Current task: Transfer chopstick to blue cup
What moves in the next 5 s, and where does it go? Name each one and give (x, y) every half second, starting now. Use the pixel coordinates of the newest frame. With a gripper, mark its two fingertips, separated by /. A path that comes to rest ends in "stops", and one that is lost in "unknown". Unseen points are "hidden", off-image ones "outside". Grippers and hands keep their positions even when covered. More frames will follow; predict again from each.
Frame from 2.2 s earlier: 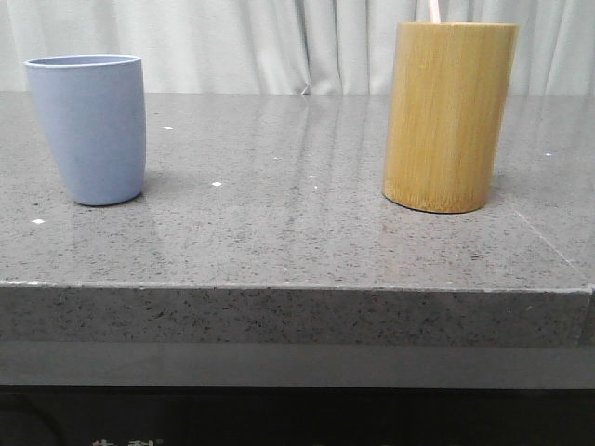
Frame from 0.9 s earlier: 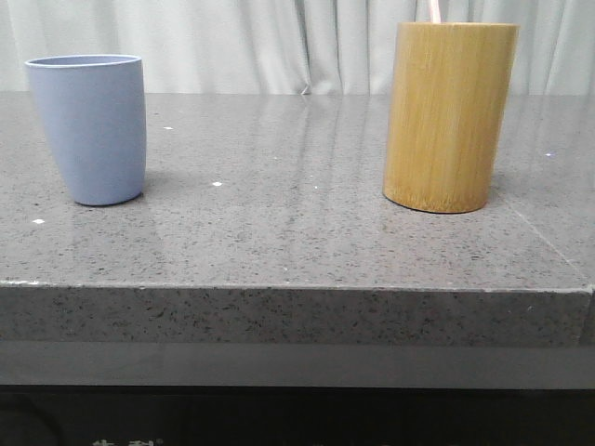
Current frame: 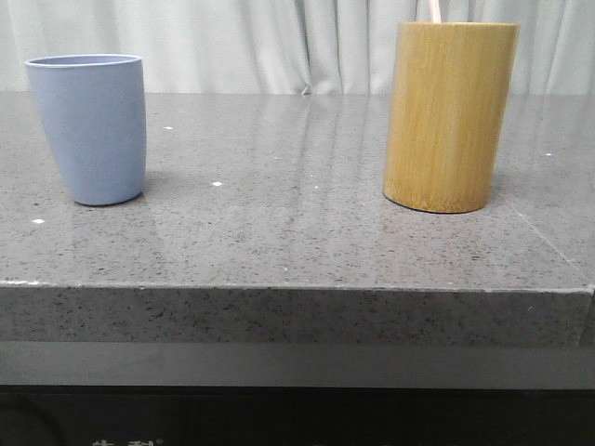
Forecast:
blue cup: (92, 129) (92, 129) (92, 129) (92, 129) (92, 129) (93, 125) (110, 97) (230, 83) (294, 122) (297, 131) (297, 131)
black gripper: outside outside outside outside (74, 32)/(167, 43) (104, 73)/(154, 82) (144, 82)/(158, 89) (264, 69)/(278, 75) (318, 96)/(345, 107) outside outside

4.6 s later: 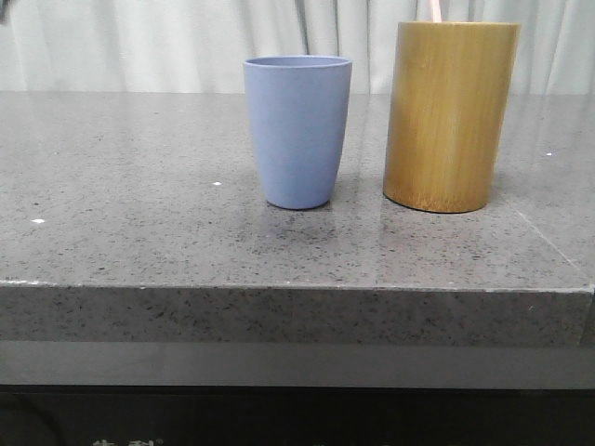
pink chopstick: (437, 20) (437, 20) (437, 20) (437, 20) (437, 20) (437, 20) (453, 11) (469, 2) (371, 26) (289, 48) (272, 52)

